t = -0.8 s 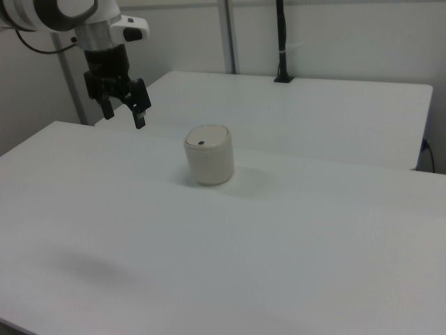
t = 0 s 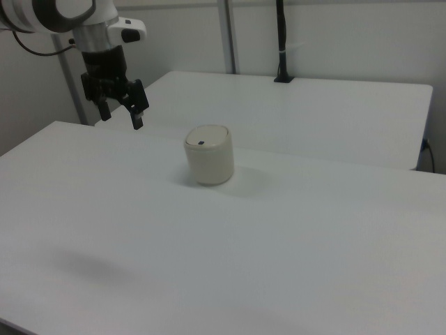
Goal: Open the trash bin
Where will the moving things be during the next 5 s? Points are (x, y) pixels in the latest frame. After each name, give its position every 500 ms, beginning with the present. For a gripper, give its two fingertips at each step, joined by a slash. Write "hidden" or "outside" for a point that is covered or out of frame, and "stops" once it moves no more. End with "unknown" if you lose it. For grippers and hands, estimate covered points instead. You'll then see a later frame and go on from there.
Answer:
cream trash bin lid: (207, 135) (207, 135) (207, 135) (207, 135) (207, 135) (207, 135) (207, 135) (207, 131) (208, 124) (208, 116) (208, 113)
gripper: (139, 127)/(110, 119) (144, 133)/(112, 128) (166, 117)/(155, 114) (179, 108)/(179, 108) (190, 124)/(190, 124) (194, 133)/(194, 133) (201, 136)/(201, 136) (203, 138)/(203, 138) (204, 137)/(204, 137) (192, 112)/(192, 112) (152, 100)/(152, 99)

